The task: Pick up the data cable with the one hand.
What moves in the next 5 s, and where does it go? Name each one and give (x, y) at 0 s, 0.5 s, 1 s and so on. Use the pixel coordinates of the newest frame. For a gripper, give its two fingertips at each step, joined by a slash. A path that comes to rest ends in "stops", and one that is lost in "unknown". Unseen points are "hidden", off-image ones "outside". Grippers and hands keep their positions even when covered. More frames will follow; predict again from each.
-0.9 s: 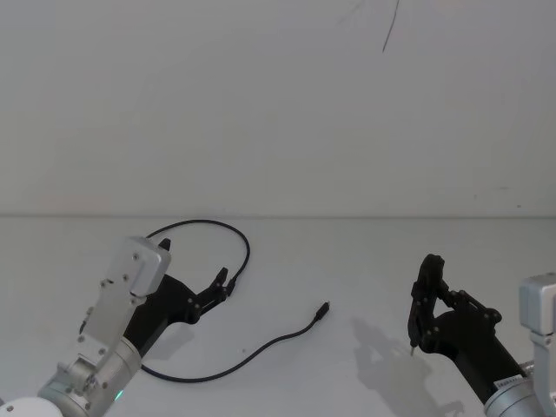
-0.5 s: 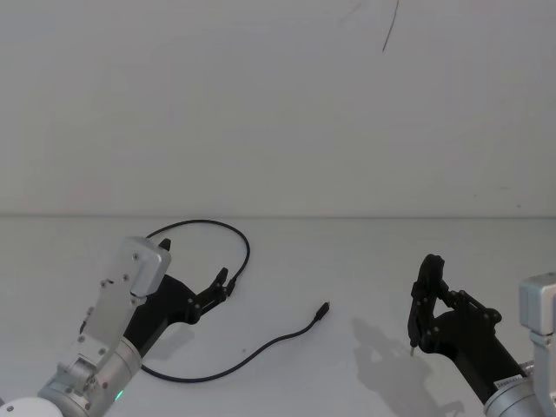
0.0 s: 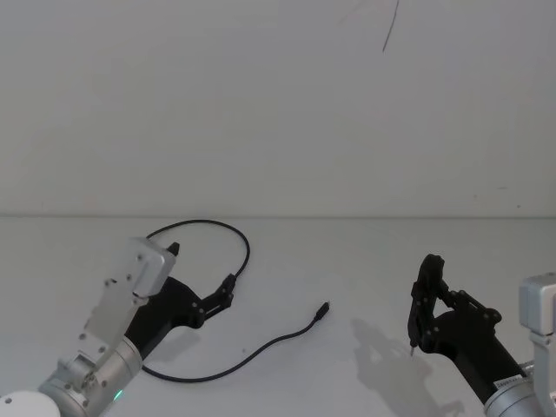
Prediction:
black data cable: (208, 303) (208, 303) (208, 303) (208, 303) (208, 303) (209, 303) (211, 303) (213, 301) (217, 296) (216, 298) (215, 300)
black pen-shaped tool with metal tip: (424, 300) (424, 300) (424, 300) (424, 300) (424, 300) (424, 300) (424, 300) (424, 300) (424, 300) (422, 295) (410, 280)
robot's left gripper: (181, 246)/(232, 279) (209, 273)/(253, 311) (242, 313)/(277, 355) (253, 319)/(286, 361) (262, 315)/(296, 356) (276, 328)/(302, 359) (284, 341)/(295, 354) (288, 346)/(290, 349) (289, 331)/(291, 335) (282, 336)/(284, 340) (279, 341)/(281, 345)
robot's right gripper: (418, 287)/(434, 283) (418, 287)/(434, 283) (418, 287)/(434, 283) (418, 287)/(434, 283) (418, 287)/(434, 283) (418, 287)/(434, 283) (418, 287)/(434, 283) (418, 287)/(434, 283) (418, 287)/(434, 283) (418, 287)/(434, 283) (408, 266)/(424, 262)

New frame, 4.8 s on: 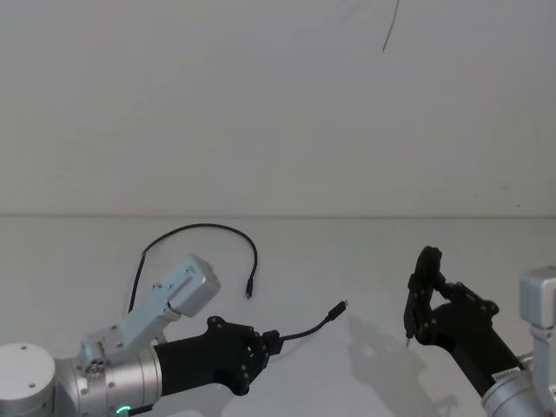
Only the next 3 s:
black pen-shaped tool with metal tip: (420, 291) (393, 263) (375, 245) (374, 246) (373, 252) (368, 258) (367, 256)
robot's right gripper: (415, 279)/(431, 275) (392, 245)/(408, 242) (368, 230)/(384, 228) (372, 233)/(387, 230) (370, 240)/(386, 237) (364, 245)/(379, 242) (364, 244)/(379, 241)

